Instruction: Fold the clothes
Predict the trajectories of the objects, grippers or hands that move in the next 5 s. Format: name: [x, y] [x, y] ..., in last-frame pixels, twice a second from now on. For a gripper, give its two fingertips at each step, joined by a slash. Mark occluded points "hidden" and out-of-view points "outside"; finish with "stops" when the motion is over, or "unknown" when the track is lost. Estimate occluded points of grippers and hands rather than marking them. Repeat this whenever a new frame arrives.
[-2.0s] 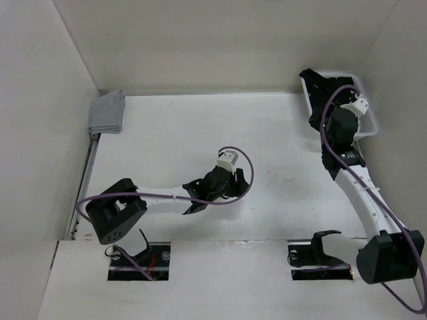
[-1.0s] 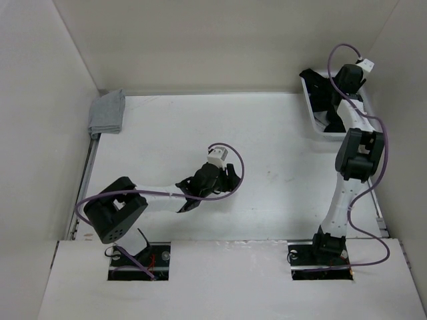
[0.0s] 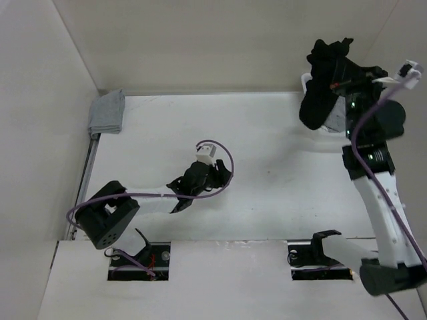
black tank top: [324, 81] [245, 181] [241, 179] [239, 175] [236, 171] [239, 171] [243, 171] [244, 170] [227, 164] [191, 160] [196, 160]
robot's left gripper: [222, 172]/[232, 173] [175, 155]/[184, 150] [180, 168]/[188, 165] [194, 190]/[204, 190] [196, 189]/[207, 188] [192, 181]/[202, 180] [191, 174]/[201, 173] [202, 201]/[212, 203] [206, 193]/[208, 194] [151, 116]/[153, 116] [138, 59]/[140, 58]
robot's right gripper: [342, 54]/[342, 54] [267, 91]/[267, 91] [250, 123]/[254, 125] [249, 193]/[255, 195] [249, 217]/[255, 218] [238, 185]/[238, 185] [260, 108]/[260, 108] [278, 97]/[278, 97] [291, 97]/[291, 97] [286, 124]/[286, 124] [229, 175]/[229, 175]

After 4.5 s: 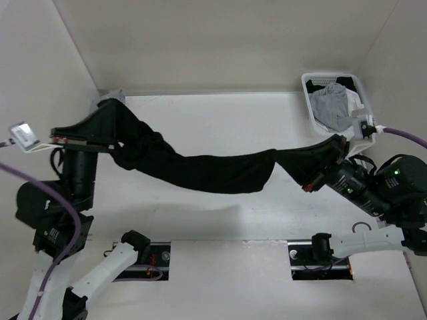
black tank top: [187, 160] [197, 160] [206, 160] [208, 160] [208, 160] [208, 160] [205, 156] [200, 152] [196, 152] stops
robot's left gripper: [114, 99]/[115, 99] [193, 60]/[195, 59] [212, 125]/[221, 124] [185, 190]/[190, 189] [169, 213]/[177, 208] [174, 208]/[177, 206] [165, 185]/[166, 184] [147, 172]/[149, 170] [155, 173]/[156, 171] stops
robot's right gripper: [269, 150]/[269, 150] [228, 176]/[228, 176] [257, 171]/[261, 174] [252, 181]/[252, 181] [250, 183]/[250, 183] [249, 182]/[254, 183] [251, 185]/[255, 185] [234, 195]/[238, 193] [232, 202]/[237, 198] [236, 197]/[240, 194] [237, 192]/[238, 192]

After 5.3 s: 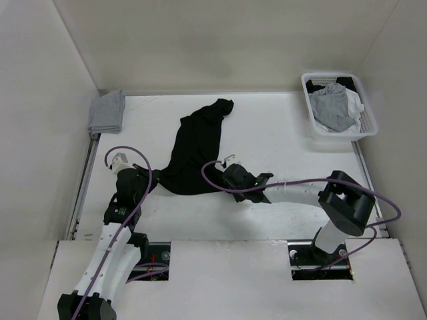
black tank top: [196, 152] [203, 156] [200, 167] [202, 152] [211, 113] [220, 114] [224, 155] [225, 154] [232, 132] stops
robot's left gripper: [156, 172]/[157, 171] [139, 130]/[140, 129] [63, 96]/[64, 95] [136, 81]/[137, 79] [124, 28]/[125, 26] [155, 128]/[156, 126] [156, 185]/[157, 184] [170, 136]/[172, 135] [185, 95]/[190, 91] [173, 152]/[178, 145] [180, 148]/[183, 144]
robot's right gripper: [237, 192]/[237, 192] [261, 144]/[261, 144] [355, 79]/[355, 79] [271, 78]/[271, 78] [288, 14]/[288, 14] [270, 145]/[270, 145] [256, 224]/[256, 224] [278, 158]/[278, 158] [282, 104]/[286, 108] [265, 148]/[265, 148] [269, 159]/[269, 159]

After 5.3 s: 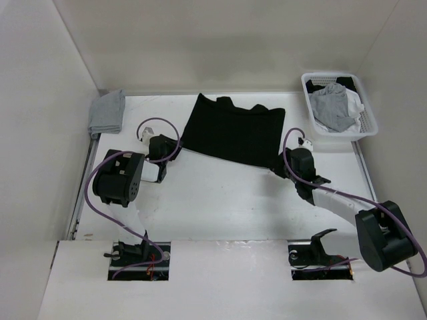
black tank top: [232, 132] [232, 132] [227, 135] [219, 139] [219, 140] [217, 153] [215, 172] [215, 176] [213, 158] [213, 167] [213, 169]
robot's left gripper: [180, 145]/[182, 142] [180, 145]/[180, 144] [170, 153]/[171, 152] [165, 160]/[166, 159] [165, 160]/[166, 159] [143, 126]/[144, 125] [141, 135]/[142, 133] [161, 128]/[162, 126] [158, 137]/[159, 136] [152, 160]/[153, 159] [148, 175]/[150, 171]
robot's right gripper: [268, 162]/[271, 163] [272, 168]/[278, 172] [271, 166]/[275, 170] [261, 166]/[265, 171] [262, 169]/[262, 169] [280, 147]/[280, 147] [275, 148]/[275, 148] [261, 131]/[261, 131] [267, 137]/[267, 137] [268, 171]/[268, 171] [266, 181]/[272, 185]

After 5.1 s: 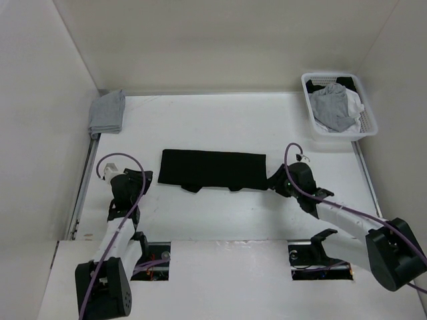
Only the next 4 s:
black tank top: [213, 170] [223, 169] [230, 169] [225, 170] [223, 170] stops
robot's left gripper: [148, 175]/[150, 171] [164, 165]/[167, 162] [185, 166]/[188, 164] [173, 158]/[176, 155] [174, 162]/[177, 159] [210, 173]/[214, 171] [201, 181]/[205, 179] [183, 164]/[190, 161] [156, 173]/[164, 167]
robot's right gripper: [266, 181]/[272, 185] [260, 174]/[260, 174] [275, 146]/[275, 146] [219, 156]/[219, 156] [212, 169]/[214, 169] [237, 167]/[237, 167] [242, 169]/[242, 169] [254, 141]/[259, 143] [271, 150]/[278, 153]

